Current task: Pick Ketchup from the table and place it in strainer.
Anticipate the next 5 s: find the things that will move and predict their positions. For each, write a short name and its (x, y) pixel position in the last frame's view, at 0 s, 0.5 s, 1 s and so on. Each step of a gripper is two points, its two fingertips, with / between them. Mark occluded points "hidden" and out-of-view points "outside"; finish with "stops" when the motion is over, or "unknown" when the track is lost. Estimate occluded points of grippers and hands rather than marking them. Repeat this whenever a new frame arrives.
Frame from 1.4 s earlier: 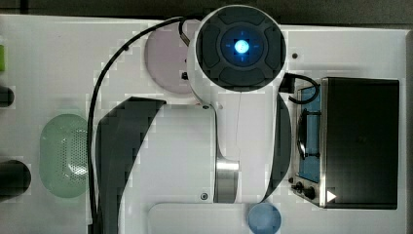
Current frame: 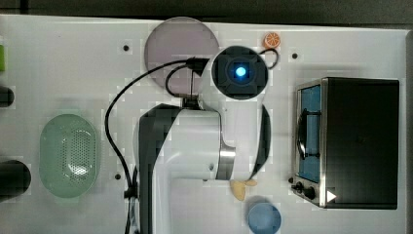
red ketchup bottle: hidden (209, 132) hidden hidden hidden hidden hidden (118, 142) (77, 153) (72, 157) (75, 155)
gripper: (231, 109)/(196, 107) (226, 116)/(196, 121) (220, 121)/(193, 128) (216, 128)/(191, 136) (212, 131)/(195, 137) (216, 137)/(196, 142) (202, 125)/(177, 131) (126, 141)/(100, 145) (73, 158)/(48, 158) (78, 160)/(48, 157) (89, 151)/(58, 142)

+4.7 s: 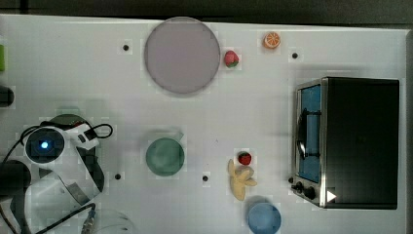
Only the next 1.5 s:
gripper: (86, 160)/(56, 154) (89, 138)/(55, 127) (129, 144)/(92, 115) (220, 157)/(192, 116)

